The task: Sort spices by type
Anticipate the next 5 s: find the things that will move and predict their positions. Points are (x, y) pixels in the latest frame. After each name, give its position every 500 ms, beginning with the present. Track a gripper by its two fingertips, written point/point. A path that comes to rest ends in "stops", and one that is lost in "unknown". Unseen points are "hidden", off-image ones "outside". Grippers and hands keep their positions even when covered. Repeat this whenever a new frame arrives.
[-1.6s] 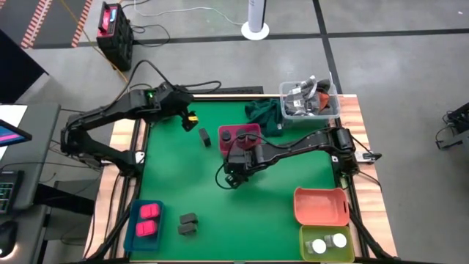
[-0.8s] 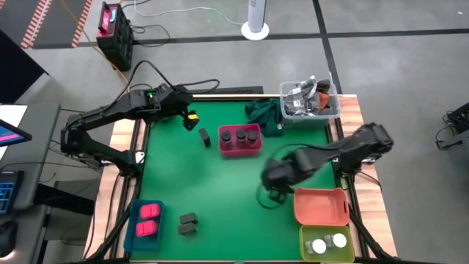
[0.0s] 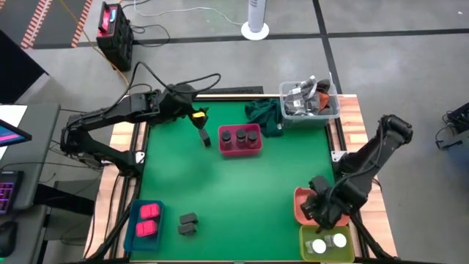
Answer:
dark spice jar with black lid: (204, 137) (204, 137) (204, 137) (204, 137) (206, 139) (204, 139) (207, 150) (217, 175) (229, 179) stops
robot's left gripper: (194, 95)/(208, 107) (203, 118)/(209, 134) (203, 134)/(199, 149) (207, 132)/(200, 146) (208, 134)/(201, 147) (205, 132)/(200, 140) (199, 145)/(197, 150) (214, 168)/(212, 174) (227, 171)/(227, 180) (227, 160)/(228, 172) (204, 139)/(209, 149)
robot's right gripper: (311, 205)/(319, 201) (306, 209)/(317, 205) (309, 202)/(320, 197) (301, 193)/(312, 187) (296, 191)/(306, 184) (293, 188)/(302, 182) (297, 184)/(306, 177) (294, 177)/(302, 169) (292, 179)/(299, 169) (281, 186)/(286, 173) (247, 188)/(249, 174)

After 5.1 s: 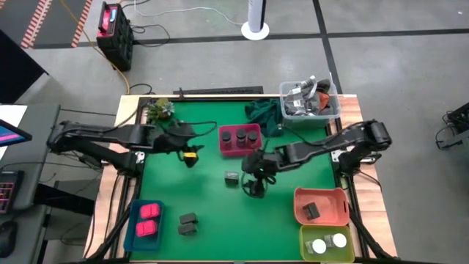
dark spice jar with black lid: (232, 179) (232, 179) (232, 179) (232, 179) (240, 177) (263, 179) (291, 192) hidden (323, 219) (320, 212) (316, 207)
robot's left gripper: (199, 136)/(204, 145) (184, 128)/(190, 136) (178, 128)/(185, 136) (178, 125)/(184, 134) (177, 125)/(184, 133) (177, 115)/(185, 123) (200, 118)/(208, 126) (210, 114)/(217, 122) (211, 116)/(217, 125) stops
robot's right gripper: (244, 187)/(245, 173) (226, 180)/(227, 166) (231, 183)/(231, 170) (232, 179)/(231, 171) (239, 179)/(239, 170) (264, 172)/(266, 164) (290, 186)/(295, 178) (311, 201)/(319, 196) (327, 210)/(336, 206) (327, 204)/(336, 201) (313, 207)/(321, 204)

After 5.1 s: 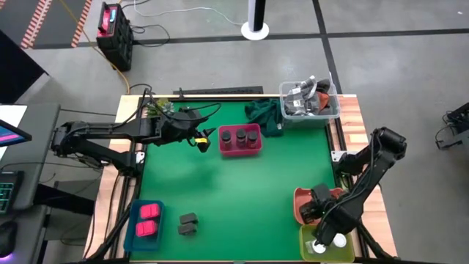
dark spice jar with black lid: (188, 219) (188, 219) (188, 219) (188, 219) (188, 219) hidden hidden hidden (190, 224) (199, 222) (218, 207)
robot's left gripper: (209, 119)/(215, 128) (209, 119)/(215, 128) (210, 121)/(216, 130) (196, 171)/(196, 181) (191, 203)/(195, 212) (196, 203)/(200, 215) (194, 205)/(199, 221) (189, 208)/(193, 224) (188, 211)/(190, 222) (199, 205)/(200, 212) (228, 173)/(230, 179)
robot's right gripper: (312, 206)/(321, 203) (308, 204)/(321, 200) (309, 204)/(322, 200) (296, 183)/(307, 175) (275, 163)/(284, 153) (276, 166)/(284, 154) (273, 167)/(281, 156) (273, 167)/(282, 156) (274, 167)/(282, 155) (291, 164)/(300, 152) (298, 166)/(307, 156)

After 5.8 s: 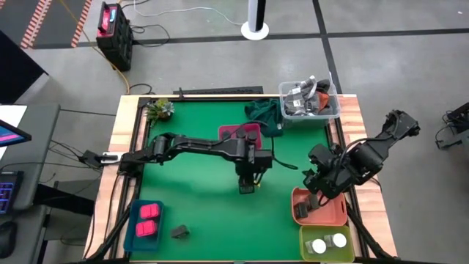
dark spice jar with black lid: (248, 185) (249, 185) (249, 186) (249, 186) (250, 186) (253, 186) (258, 185) (274, 185) (303, 193) (321, 207) (326, 210)
robot's left gripper: (246, 174)/(247, 183) (246, 146)/(249, 158) (229, 128)/(235, 139) (203, 126)/(211, 134) (192, 125)/(200, 133) (188, 123)/(197, 132) (191, 117)/(200, 125) (205, 118)/(213, 127) (212, 116)/(220, 126) stops
robot's right gripper: (303, 172)/(312, 162) (300, 178)/(307, 165) (272, 185)/(275, 171) (251, 188)/(251, 174) (246, 189)/(245, 171) (247, 183)/(246, 174) (252, 179)/(254, 170) (266, 179)/(269, 171) (304, 181)/(310, 174) (325, 200)/(333, 195) (335, 203)/(343, 199)

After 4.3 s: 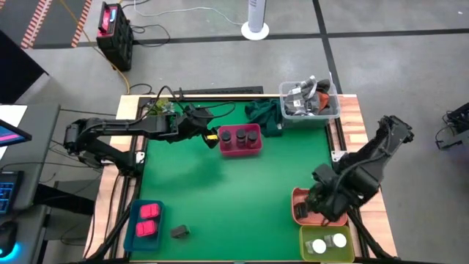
dark spice jar with black lid: (311, 202) (311, 202) (309, 203) (306, 203) (303, 203) stops
dark spice jar with black lid: (315, 203) (330, 213) (321, 206) (315, 204) (312, 203) stops
robot's left gripper: (212, 116)/(220, 126) (213, 117)/(220, 127) (214, 125)/(221, 135) (213, 124)/(220, 134) (213, 124)/(220, 134) (209, 161)/(210, 171) (194, 190)/(195, 202) (177, 216)/(179, 230) (173, 226)/(176, 240) (177, 228)/(180, 241) (182, 225)/(183, 231)
robot's right gripper: (317, 193)/(324, 188) (337, 204)/(346, 200) (323, 200)/(331, 197) (305, 202)/(314, 199) (303, 202)/(315, 198) (312, 193)/(323, 189) (311, 169)/(322, 163) (306, 157)/(317, 149) stops

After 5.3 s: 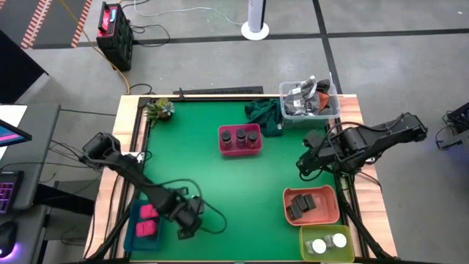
dark spice jar with black lid: (187, 230) (214, 197) (237, 175) (245, 176) stops
robot's left gripper: (190, 214)/(191, 221) (222, 182)/(223, 189) (251, 162)/(251, 168) (251, 170)/(250, 176) (249, 165)/(249, 176) (248, 148)/(249, 160) (221, 140)/(225, 150) (207, 140)/(212, 148) (195, 136)/(202, 145) (194, 137)/(200, 146) (192, 140)/(198, 149)
robot's right gripper: (300, 159)/(310, 150) (302, 171)/(311, 162) (298, 173)/(308, 165) (291, 176)/(302, 168) (291, 173)/(301, 166) (288, 175)/(298, 167) (271, 182)/(277, 170) (249, 181)/(251, 168) (242, 181)/(244, 165) (241, 178)/(243, 163) (246, 177)/(248, 169)

